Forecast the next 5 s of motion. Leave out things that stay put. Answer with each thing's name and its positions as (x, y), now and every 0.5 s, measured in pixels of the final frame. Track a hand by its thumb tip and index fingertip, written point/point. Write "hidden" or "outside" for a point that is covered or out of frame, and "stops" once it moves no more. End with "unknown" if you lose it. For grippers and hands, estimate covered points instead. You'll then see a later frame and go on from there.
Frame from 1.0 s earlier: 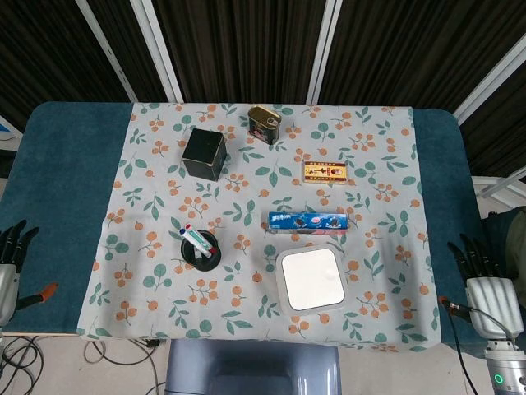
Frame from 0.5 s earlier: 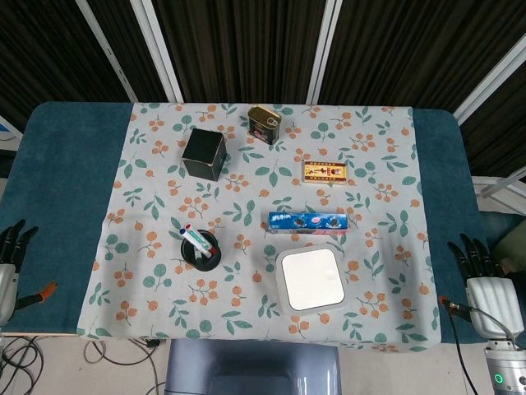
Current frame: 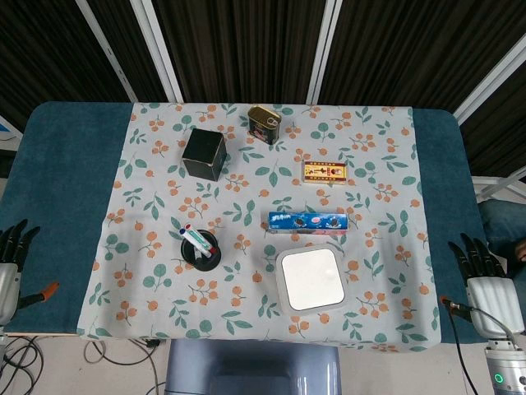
white marker with black cap: (200, 249) (200, 249) (200, 249) (200, 249) (200, 249) (200, 249) (199, 249) (198, 249) (193, 243) (155, 224) (141, 224)
white marker with blue end: (196, 243) (196, 243) (196, 243) (196, 243) (196, 243) (197, 243) (198, 242) (199, 241) (206, 244) (208, 240) (208, 239)
left robot hand: (58, 283)/(39, 228) (98, 269)/(96, 225) (153, 267)/(161, 234) (190, 269)/(195, 244) (197, 268)/(201, 247) (197, 267)/(201, 248) (197, 267)/(202, 249) (197, 266)/(201, 249) (188, 261)/(193, 246) (146, 246)/(151, 235) (134, 233)/(136, 225)

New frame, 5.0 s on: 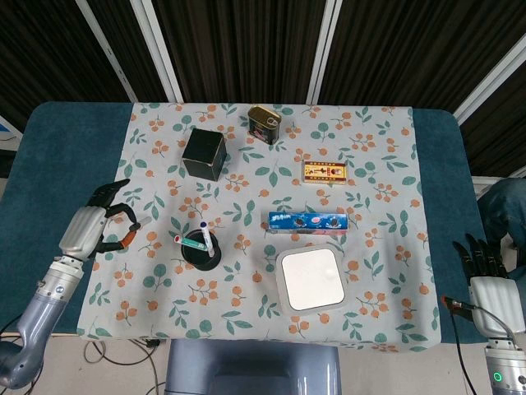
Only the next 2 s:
white marker with black cap: (141, 224) (159, 225) (167, 221) (191, 220) (203, 217)
left robot hand: (134, 233)/(136, 225) (157, 230)/(159, 223) (162, 225)/(164, 220) (157, 239)/(160, 220) (134, 241)/(138, 209)

